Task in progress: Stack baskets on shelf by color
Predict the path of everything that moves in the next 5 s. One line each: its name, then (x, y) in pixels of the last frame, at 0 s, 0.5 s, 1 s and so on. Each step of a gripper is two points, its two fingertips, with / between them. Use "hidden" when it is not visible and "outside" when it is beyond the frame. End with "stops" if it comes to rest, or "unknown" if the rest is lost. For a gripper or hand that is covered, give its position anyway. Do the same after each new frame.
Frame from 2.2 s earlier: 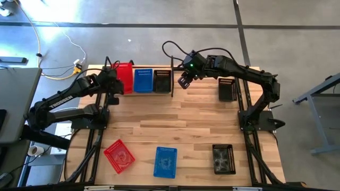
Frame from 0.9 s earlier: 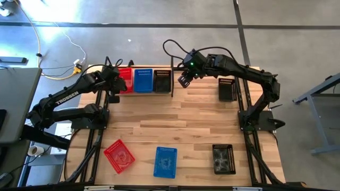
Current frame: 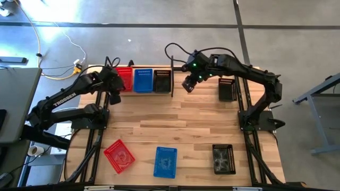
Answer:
black plastic basket: (224, 159) (224, 159) (224, 159) (224, 159) (224, 159) (224, 159) (224, 159) (224, 159) (224, 160) (219, 159) (203, 149)
robot's left gripper: (120, 86)/(121, 90) (129, 86)/(131, 90) (136, 99)/(136, 103) (136, 108)/(135, 113) (136, 110)/(136, 114) (138, 107)/(139, 111) (139, 106)/(139, 109) stops
robot's right gripper: (185, 83)/(188, 79) (194, 102)/(197, 97) (199, 126)/(201, 121) (208, 148)/(210, 142) (221, 155)/(222, 149) (232, 156)/(233, 150) (234, 171)/(234, 165) (228, 180)/(228, 174) (225, 179)/(225, 173) (220, 176)/(220, 176) (201, 168)/(201, 168)

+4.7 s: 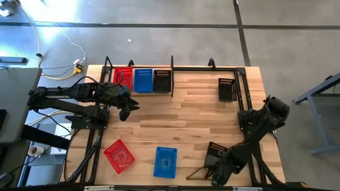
black plastic basket: (216, 158) (195, 144) (176, 124) (163, 91) (159, 63) (158, 57) (158, 65) (159, 73) (161, 78) stops
robot's left gripper: (138, 104)/(139, 108) (138, 104)/(139, 108) (138, 105)/(139, 108) (138, 98)/(140, 101) (137, 93)/(139, 96) (136, 91)/(139, 95) (136, 91)/(139, 94) (136, 91)/(139, 95) stops
robot's right gripper: (214, 174)/(214, 174) (191, 159)/(191, 159) (176, 140)/(176, 140) (165, 107)/(165, 107) (160, 78)/(160, 78) (160, 71)/(160, 71) (159, 81)/(159, 81) (161, 88)/(161, 88) (163, 89)/(163, 89) (164, 88)/(164, 88) (165, 88)/(165, 87)

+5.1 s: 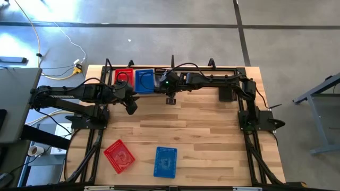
robot's left gripper: (137, 94)/(139, 97) (137, 94)/(139, 97) (137, 93)/(139, 97) (137, 93)/(139, 97) (137, 93)/(139, 97) (137, 93)/(139, 97) (137, 93)/(139, 97) (136, 94)/(139, 97) (136, 101)/(138, 104) (137, 111)/(138, 115) (141, 122)/(141, 127)
robot's right gripper: (165, 88)/(166, 86) (164, 86)/(165, 84) (161, 82)/(161, 80) (178, 65)/(180, 63) (181, 72)/(183, 70) (179, 79)/(180, 77) (175, 82)/(176, 81) (186, 85)/(187, 83) (186, 94)/(188, 92) (192, 105)/(194, 103) (197, 116)/(200, 115)

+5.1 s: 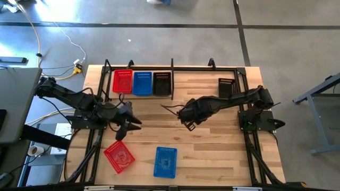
red plastic basket: (119, 156) (119, 156) (119, 156) (119, 156) (119, 156) (119, 156) (119, 156) (119, 156) (121, 154) (122, 138) (122, 115)
robot's left gripper: (142, 124)/(141, 128) (144, 135)/(143, 141) (143, 144)/(145, 149) (133, 156)/(134, 161) (126, 161)/(128, 166) (127, 161)/(130, 166) (127, 161)/(130, 166) (127, 163)/(130, 168) (128, 166)/(128, 166) (125, 152)/(125, 152) (122, 129)/(122, 129)
robot's right gripper: (198, 118)/(200, 116) (193, 121)/(195, 119) (191, 122)/(193, 121) (191, 123)/(193, 120) (190, 122)/(191, 120) (189, 122)/(191, 120) (189, 122)/(191, 120) (189, 122)/(191, 120) (189, 122)/(190, 120) (188, 122)/(190, 120) (184, 122)/(186, 120)

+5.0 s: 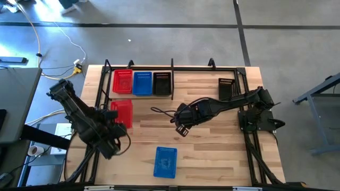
red plastic basket: (122, 115) (120, 91) (116, 84) (118, 81) (120, 78) (122, 78) (122, 79) stops
robot's left gripper: (122, 129)/(122, 129) (120, 104)/(120, 105) (115, 98)/(115, 98) (119, 93)/(119, 93) (121, 89)/(121, 89) (122, 88)/(122, 89) (122, 89)/(122, 89) (122, 87)/(122, 91) (120, 85)/(120, 90) (124, 96)/(125, 100) (125, 99)/(126, 104)
robot's right gripper: (184, 122)/(186, 120) (182, 122)/(184, 120) (181, 121)/(183, 119) (181, 118)/(183, 116) (181, 116)/(182, 114) (181, 116)/(182, 114) (181, 117)/(182, 115) (181, 117)/(182, 115) (181, 118)/(183, 116) (186, 123)/(188, 121) (202, 117)/(204, 114)

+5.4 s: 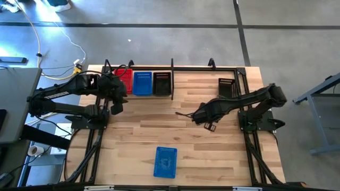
black plastic basket: (227, 90) (227, 90) (227, 90) (227, 90) (227, 90) (227, 90) (229, 91) (225, 92) (214, 89) (198, 79) (178, 62)
robot's right gripper: (214, 114)/(215, 112) (226, 108)/(227, 106) (222, 99)/(224, 97) (222, 101)/(224, 98) (223, 103)/(225, 99) (225, 102)/(226, 98) (229, 103)/(230, 102) (225, 101)/(225, 101) (208, 100)/(208, 100) (196, 92)/(196, 92) (179, 78)/(179, 78)

